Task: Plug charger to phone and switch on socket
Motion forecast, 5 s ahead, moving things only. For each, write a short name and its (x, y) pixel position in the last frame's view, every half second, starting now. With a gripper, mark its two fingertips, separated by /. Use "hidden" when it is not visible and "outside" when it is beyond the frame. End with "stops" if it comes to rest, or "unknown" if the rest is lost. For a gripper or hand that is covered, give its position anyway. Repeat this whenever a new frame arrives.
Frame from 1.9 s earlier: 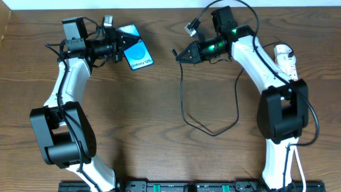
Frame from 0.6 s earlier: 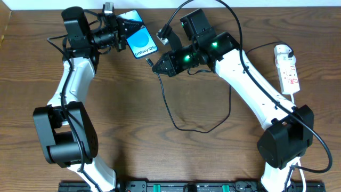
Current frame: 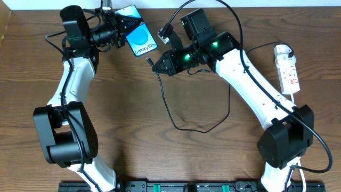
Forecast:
blue-screen Galaxy phone: (136, 31) (136, 30) (134, 30) (128, 29) (129, 29) (132, 29) (134, 29) (134, 29) (135, 29) (134, 30) (138, 45)
black charger cable plug: (150, 62) (150, 58) (150, 56) (150, 55) (149, 54) (149, 55) (149, 55) (149, 55) (148, 54) (147, 56) (148, 71)
robot's left gripper: (141, 21)/(141, 20) (141, 20)/(141, 20) (138, 20)/(138, 19) (132, 19)/(132, 18) (134, 19)/(134, 18) (135, 19)/(135, 18) (139, 19)/(139, 19) (138, 19)/(138, 19) (141, 19)/(141, 19) (142, 20)/(142, 20) (143, 33)/(143, 32)
robot's right gripper: (155, 69)/(155, 69) (154, 65)/(154, 65) (155, 64)/(155, 64) (154, 62)/(154, 62) (154, 62)/(154, 62) (153, 63)/(153, 63) (153, 63)/(153, 63) (152, 62)/(152, 62) (151, 60)/(151, 60) (151, 63)/(154, 62) (156, 58)/(164, 58)

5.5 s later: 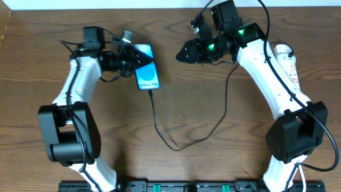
blue-screen Galaxy phone: (145, 67) (161, 79) (161, 87) (159, 89) (159, 90) (161, 90) stops
black charger cable plug: (150, 93) (160, 106) (160, 110) (158, 112) (159, 112) (163, 112) stops
robot's left gripper: (154, 63)/(154, 62) (169, 78)/(169, 78) (167, 83)/(167, 83) (165, 86)/(166, 86) (165, 87)/(167, 86) (164, 87)/(170, 85) (161, 86)/(168, 83) (154, 83)/(163, 81) (145, 83)/(156, 81) (126, 61)/(139, 60) (112, 52)/(135, 51)
robot's right gripper: (179, 59)/(188, 59) (186, 61)/(197, 60) (187, 60)/(199, 60) (187, 60)/(199, 60) (188, 61)/(199, 60) (188, 61)/(200, 61) (188, 61)/(200, 61) (188, 61)/(200, 61) (189, 62)/(201, 61) (205, 55)/(214, 56) (279, 38)/(279, 38)

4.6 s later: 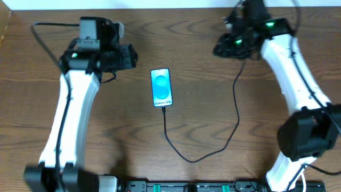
robot's left gripper: (122, 56)/(135, 55) (111, 53)/(136, 51) stops
robot's right gripper: (219, 50)/(226, 50) (292, 40)/(292, 40) (310, 53)/(310, 53) (303, 62)/(303, 62) (298, 65)/(298, 65) (296, 64)/(296, 64) (295, 65)/(295, 65) stops

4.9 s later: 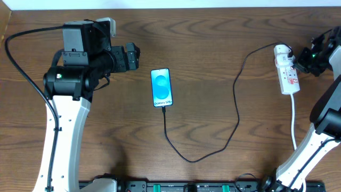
robot's right gripper: (292, 66)/(292, 66) (272, 70)/(272, 70) (274, 69)/(274, 69) outside (307, 41)/(309, 42) (253, 52)/(259, 50) (237, 61)/(266, 53) (240, 57)/(270, 49) (245, 43)/(278, 33) (252, 74)/(285, 66) (248, 102)/(280, 95)

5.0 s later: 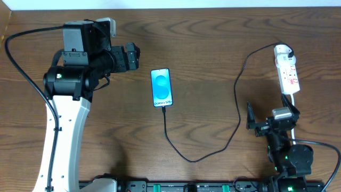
robot's left gripper: (110, 53)/(137, 51) (110, 53)/(137, 51) (110, 53)/(137, 51) (110, 53)/(137, 51) (109, 53)/(137, 51) (102, 54)/(132, 55) (106, 84)/(134, 87) (107, 102)/(134, 105) (106, 108)/(132, 110) (102, 107)/(129, 108) (102, 107)/(129, 108)
robot's right gripper: (248, 102)/(280, 95) (246, 109)/(277, 102) stops

